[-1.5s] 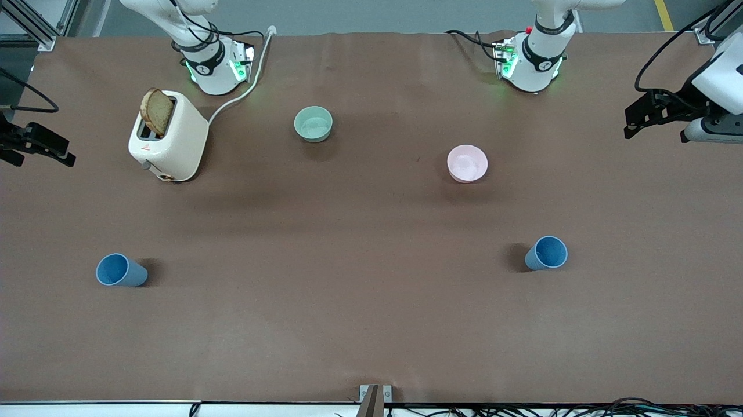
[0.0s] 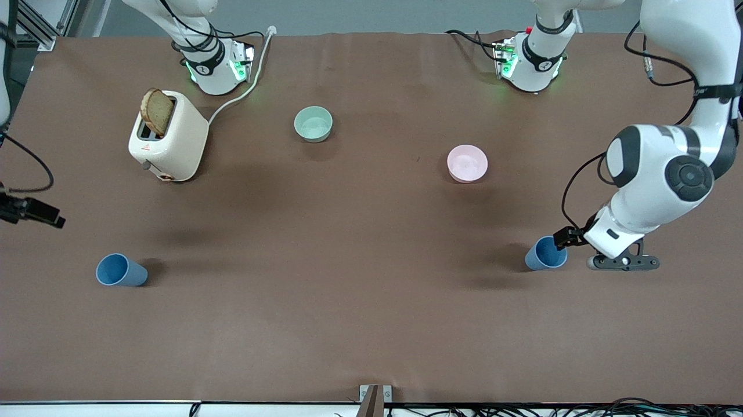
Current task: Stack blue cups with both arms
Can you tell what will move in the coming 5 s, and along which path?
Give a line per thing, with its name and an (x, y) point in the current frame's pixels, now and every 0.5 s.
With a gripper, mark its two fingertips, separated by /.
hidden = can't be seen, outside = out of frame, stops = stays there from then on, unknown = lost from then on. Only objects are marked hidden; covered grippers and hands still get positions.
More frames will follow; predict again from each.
blue cup: (121, 271) (121, 271) (121, 271) (122, 271) (123, 270) (135, 264) (173, 245) (272, 210) (335, 193) (353, 194) (362, 196)
blue cup: (546, 254) (533, 254) (521, 255) (473, 242) (394, 216) (363, 207) stops
robot's left gripper: (559, 248)/(595, 248) (552, 256)/(577, 256) (557, 257)/(559, 257) (489, 246)/(491, 245) (400, 211)/(402, 211) (368, 204)/(375, 202) (382, 225)/(412, 212) (487, 231)/(527, 218) (575, 193)/(625, 187) (609, 162)/(661, 162) (606, 137)/(657, 139)
robot's right gripper: (19, 221)/(61, 226) (55, 258)/(89, 263) (83, 264)/(112, 269) (98, 266)/(115, 268) (110, 269)/(111, 269) (104, 267)/(106, 267) (154, 244)/(155, 244) (259, 206)/(261, 206) (318, 188)/(320, 188) (342, 192)/(344, 192) (344, 194)/(346, 194)

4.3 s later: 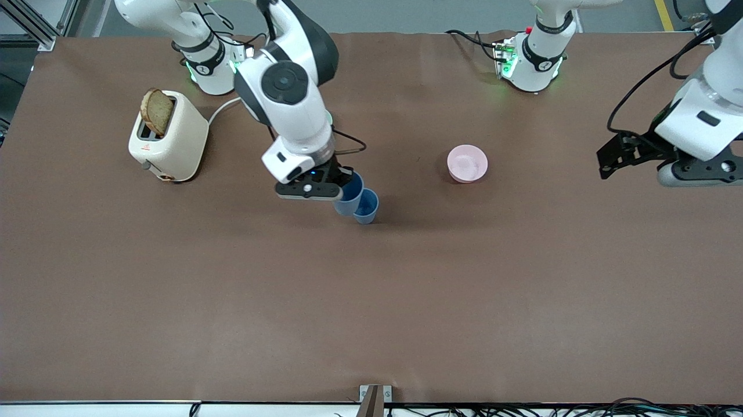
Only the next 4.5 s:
blue cup: (348, 193) (359, 195) (363, 196) (363, 201) stops
robot's left gripper: (604, 175)/(657, 174) (607, 145)/(659, 144) (605, 137)/(656, 139) (609, 137)/(660, 140) stops
robot's right gripper: (330, 192)/(332, 192) (344, 193)/(345, 193) (346, 193)/(347, 194) (344, 192)/(352, 192) (326, 195)/(359, 196) (238, 200)/(277, 204) (97, 200)/(139, 206) outside/(45, 164) (7, 126)/(58, 127) unknown

